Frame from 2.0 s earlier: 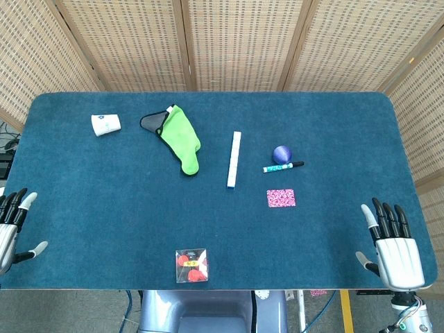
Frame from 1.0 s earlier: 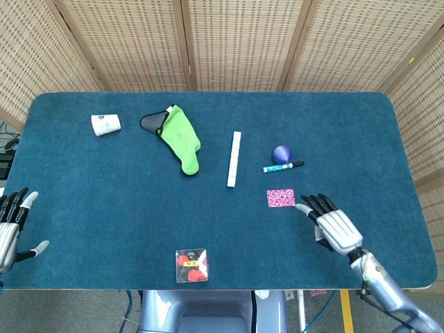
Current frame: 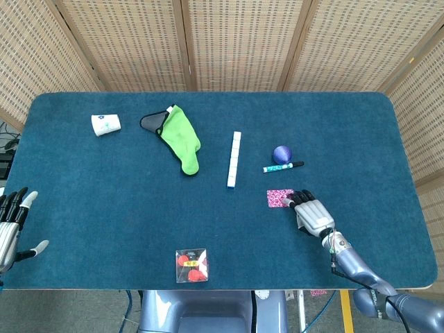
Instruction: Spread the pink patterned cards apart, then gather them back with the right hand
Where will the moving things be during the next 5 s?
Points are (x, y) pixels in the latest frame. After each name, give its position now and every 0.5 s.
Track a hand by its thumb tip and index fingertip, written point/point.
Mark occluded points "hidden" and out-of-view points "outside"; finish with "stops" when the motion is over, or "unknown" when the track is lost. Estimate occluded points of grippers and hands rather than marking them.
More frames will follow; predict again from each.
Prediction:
pink patterned card: (281, 198) (284, 214) (287, 220) stops
pink patterned card: (281, 198) (282, 203) (282, 203) (282, 203) (284, 204) (298, 207) (318, 207) stops
right robot hand: (298, 219)/(282, 200) (304, 236)/(287, 216) (310, 253)/(289, 232) (299, 233)/(279, 210) (296, 227)/(279, 204) (313, 228)/(297, 207) (334, 228)/(318, 207) (334, 221)/(320, 198) (302, 210)/(292, 180) (292, 208)/(284, 185) (287, 208)/(280, 186)

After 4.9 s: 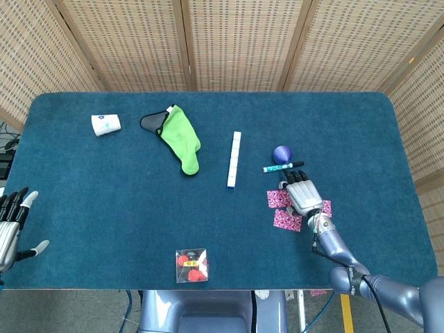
pink patterned card: (281, 198) (281, 198) (280, 199) (281, 199) (282, 200) (291, 203) (292, 212) (289, 217) (290, 219) (292, 223) (293, 223)
right robot hand: (288, 208)/(280, 186) (286, 209)/(278, 187) (286, 209)/(278, 188) (286, 209)/(279, 188) (287, 210)/(280, 189) (296, 214)/(291, 192) (296, 224)/(293, 201) (291, 230)/(290, 207) (291, 232)/(291, 209) stops

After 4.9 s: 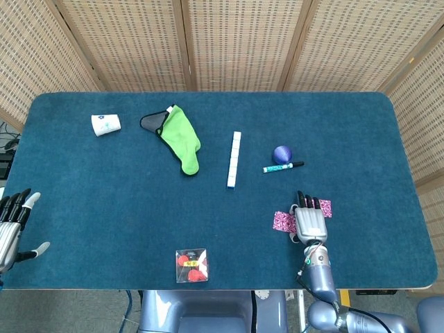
pink patterned card: (318, 207) (318, 207) (318, 207) (318, 207) (318, 207) (318, 208) (319, 208) (313, 210) (299, 217) (293, 221) (292, 221)
right robot hand: (291, 234)/(291, 212) (299, 228)/(298, 202) (306, 222)/(306, 193) (314, 219)/(315, 193) (314, 219)/(315, 195) (314, 219)/(314, 197) (315, 218)/(316, 198) (310, 220)/(311, 200) (296, 228)/(298, 209) (289, 232)/(291, 212) (288, 232)/(290, 210)

